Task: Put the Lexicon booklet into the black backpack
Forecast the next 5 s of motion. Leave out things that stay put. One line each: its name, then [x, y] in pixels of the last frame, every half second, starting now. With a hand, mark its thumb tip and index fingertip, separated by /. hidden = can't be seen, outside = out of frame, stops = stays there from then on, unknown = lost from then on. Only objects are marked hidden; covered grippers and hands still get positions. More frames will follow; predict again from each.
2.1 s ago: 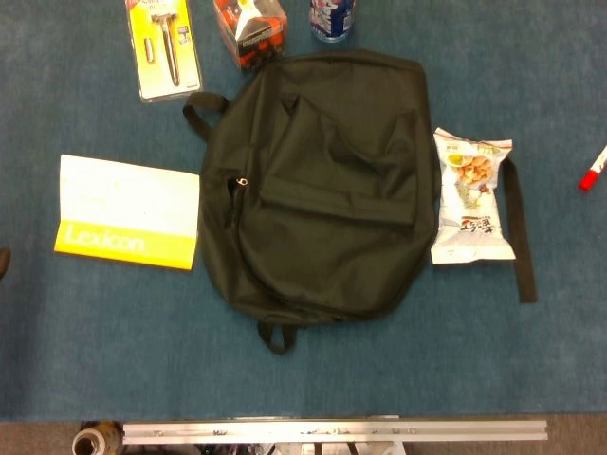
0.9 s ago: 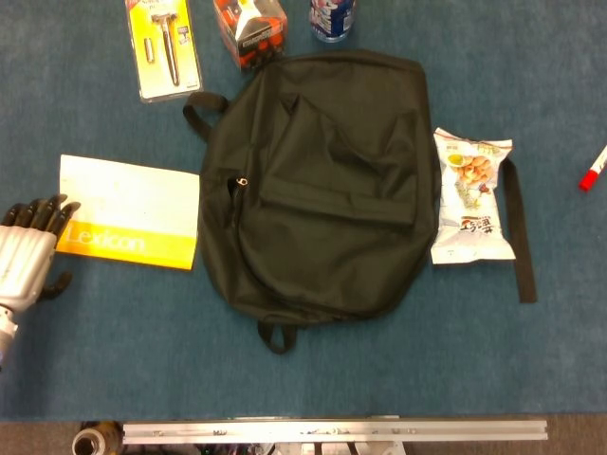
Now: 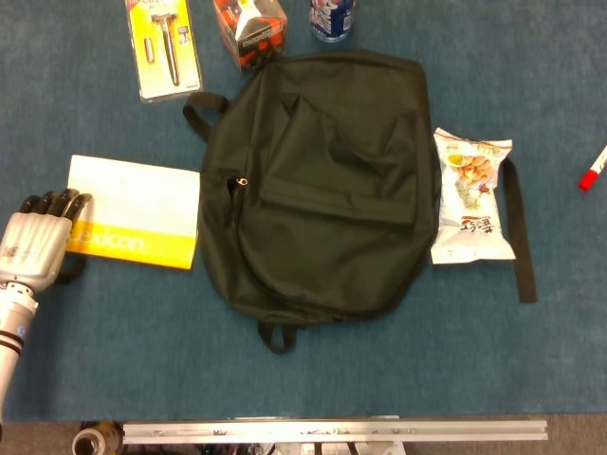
white and yellow Lexicon booklet: [132, 212] [133, 212] [136, 204] [138, 196] [133, 195] [121, 198] [117, 190] [112, 183] [107, 179] [99, 170] [107, 163]
left robot hand: [82, 258]/[89, 197] [86, 252]/[94, 192] [95, 244]/[101, 193] [102, 235]/[107, 204] [100, 233]/[98, 219] [89, 235]/[86, 224] [89, 231]/[86, 222] [85, 225]/[81, 216] [79, 216]/[75, 209] [84, 206]/[78, 199] [88, 200]/[81, 194]

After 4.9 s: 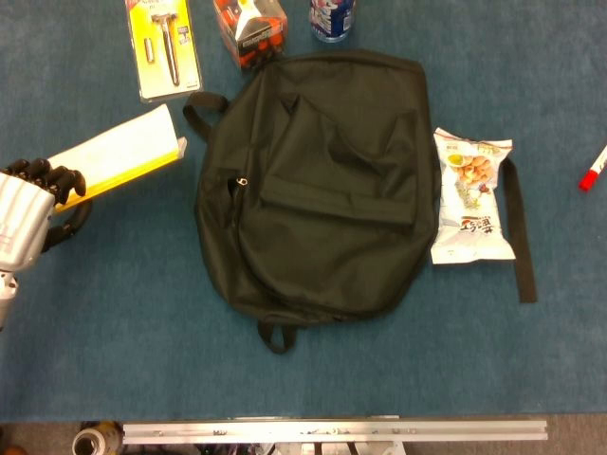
white and yellow Lexicon booklet: [107, 162] [107, 167] [96, 176] [91, 185] [86, 187] [83, 186] [80, 185] [79, 184] [98, 192] [140, 209] [191, 215]
left robot hand: [88, 199]/[82, 193] [85, 205]/[78, 199] [74, 217]/[65, 211] [70, 225]/[63, 220] [65, 228]/[58, 223] [61, 228]/[53, 224] [59, 228]/[50, 224] [58, 227]/[49, 223] [73, 233]/[65, 228] [107, 246]/[101, 239] [157, 251]/[154, 244]
right robot hand: outside [598, 236]/[595, 155] [503, 269]/[477, 195] [424, 295]/[385, 231] [372, 312]/[327, 256] [346, 321]/[298, 270] [340, 295]/[301, 254] [344, 239]/[322, 213] [335, 182]/[322, 162] [311, 141]/[298, 119] [284, 129]/[271, 104]

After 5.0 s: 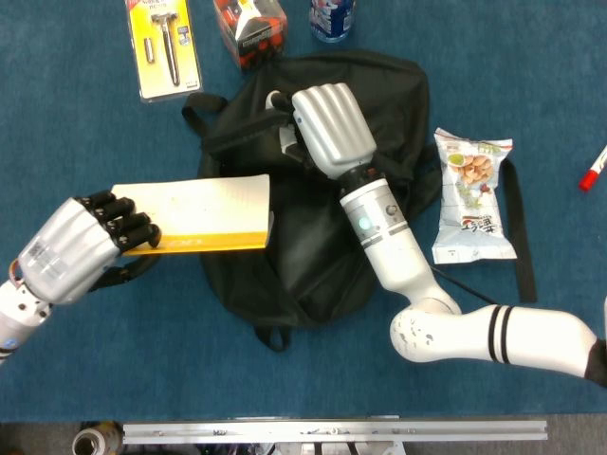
white and yellow Lexicon booklet: [191, 215] [210, 206] [237, 209] [256, 201] [245, 198] [247, 201] [257, 200] [261, 198] [257, 203] [257, 208] [253, 221]
black backpack: [311, 186] [300, 185] [283, 182] [279, 180] [275, 177] [273, 176] [274, 175] [276, 175] [277, 177] stops
clear box of orange items: [250, 28] [249, 27] [247, 21] stops
left robot hand: [157, 251]/[154, 244] [181, 241]/[178, 232] [208, 239]/[211, 233] [209, 229]/[211, 223] [221, 231]/[224, 225] [237, 231]/[240, 225] [248, 225]/[253, 218] [243, 223]/[257, 199] [217, 245]/[248, 189] [186, 264]/[212, 199] [156, 249]/[186, 193]
right robot hand: [284, 129]/[271, 104] [253, 125]/[239, 99] [229, 117]/[215, 90] [216, 124]/[201, 96] [212, 122]/[197, 95] [211, 121]/[196, 95] [212, 120]/[197, 94] [215, 119]/[200, 94] [225, 120]/[209, 95] [236, 125]/[221, 100] [251, 135]/[235, 108]

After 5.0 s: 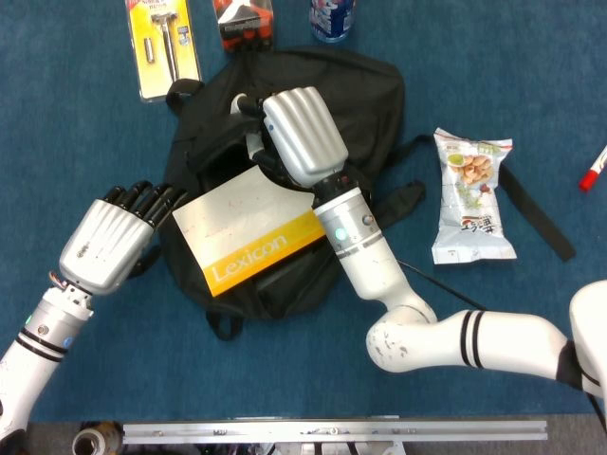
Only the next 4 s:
left robot hand: [156, 249]/[186, 193] [125, 239]/[144, 178] [102, 238]/[117, 173] [89, 235]/[99, 169] [78, 230]/[85, 164] [53, 223]/[55, 155] [14, 233]/[9, 162] [4, 259]/[0, 189] [3, 264]/[0, 194]
right robot hand: [251, 135]/[235, 108] [268, 163]/[251, 136] [266, 215]/[224, 149] [250, 217]/[214, 116] [267, 203]/[234, 101] [390, 171]/[365, 83] [541, 173]/[538, 95] [591, 183]/[594, 113] outside

